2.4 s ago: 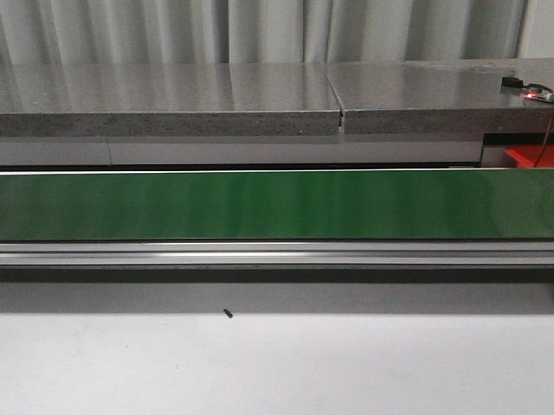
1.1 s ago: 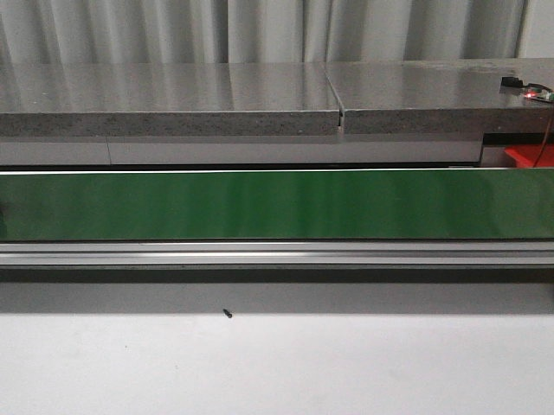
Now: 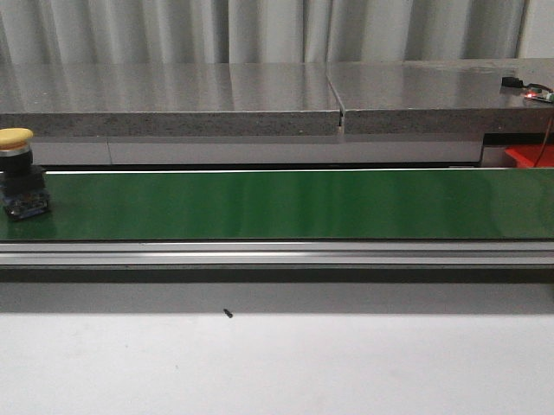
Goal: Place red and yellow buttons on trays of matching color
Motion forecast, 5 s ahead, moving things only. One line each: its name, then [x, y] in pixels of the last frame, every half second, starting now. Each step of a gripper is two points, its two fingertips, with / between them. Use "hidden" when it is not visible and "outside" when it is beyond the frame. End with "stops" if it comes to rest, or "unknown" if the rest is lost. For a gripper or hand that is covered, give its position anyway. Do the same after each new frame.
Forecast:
yellow push button: [20, 175] [42, 174] [65, 174] [91, 173] [117, 173] [143, 173] [170, 173] [196, 173] [221, 172] [244, 172] [268, 172]
yellow push button: hidden hidden hidden hidden hidden hidden hidden hidden [2, 180] [8, 177] [19, 172]

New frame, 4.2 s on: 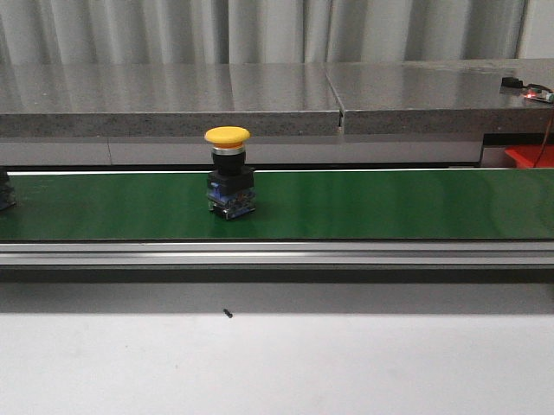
yellow push button: [230, 172] [254, 172] [278, 172] [303, 172] [327, 172] [350, 171] [380, 162] [414, 144] hidden hidden hidden
yellow push button: [2, 180] [12, 175] [25, 171] [48, 171] [70, 171] [93, 170] [115, 170] [137, 170] [160, 170] [185, 170] [207, 170]
robot's right gripper: outside outside outside [498, 52]/[552, 63] [391, 111]/[441, 111] [349, 138]/[396, 136] [354, 154]/[380, 152] [435, 110]/[463, 110] outside outside outside

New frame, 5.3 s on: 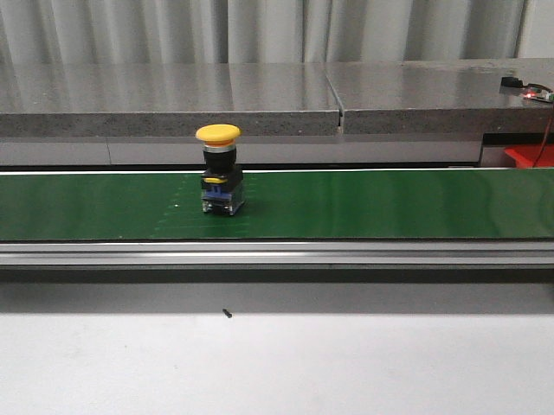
yellow push button: [221, 169] [245, 169] [267, 169] [288, 169] [312, 169] [336, 169] [348, 169] [460, 85] hidden hidden hidden
robot's right gripper: outside outside outside [535, 74]/outside [372, 110]/[412, 108] [328, 138]/[365, 135] [327, 140]/[354, 138] [442, 51]/[471, 56] outside stops

